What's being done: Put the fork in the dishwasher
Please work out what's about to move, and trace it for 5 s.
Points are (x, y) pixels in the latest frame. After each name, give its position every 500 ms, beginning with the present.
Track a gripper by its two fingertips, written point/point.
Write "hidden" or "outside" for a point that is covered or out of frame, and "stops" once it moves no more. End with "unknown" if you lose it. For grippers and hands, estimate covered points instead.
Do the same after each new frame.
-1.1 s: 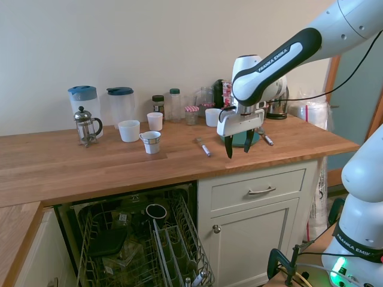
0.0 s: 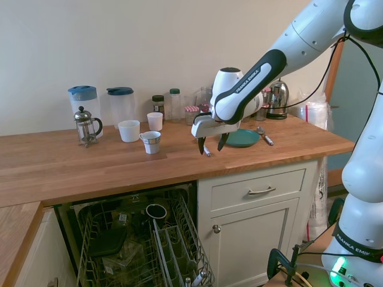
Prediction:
fork with white patterned handle: (203, 147) (203, 147) (203, 147) (203, 147) (203, 147) (204, 145) (206, 143) (201, 160) (196, 177) (190, 192) (184, 203)
robot gripper: (202, 154)/(219, 151) (200, 154)/(217, 151) (199, 156)/(216, 152) (200, 154)/(213, 151) (203, 153)/(210, 152) (208, 148)/(211, 147) (211, 141)/(215, 139) (204, 154)/(208, 152) (197, 168)/(201, 165) (190, 181)/(194, 178) (183, 192)/(186, 189)

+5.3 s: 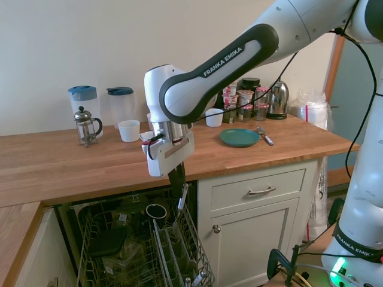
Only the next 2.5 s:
fork with white patterned handle: (180, 209) (181, 217) (182, 226) (182, 235) (181, 242) (180, 248)
robot gripper: (179, 199)/(183, 196) (179, 208)/(183, 205) (179, 217)/(183, 214) (179, 226)/(183, 223) (179, 230)/(183, 227) (179, 234)/(183, 231)

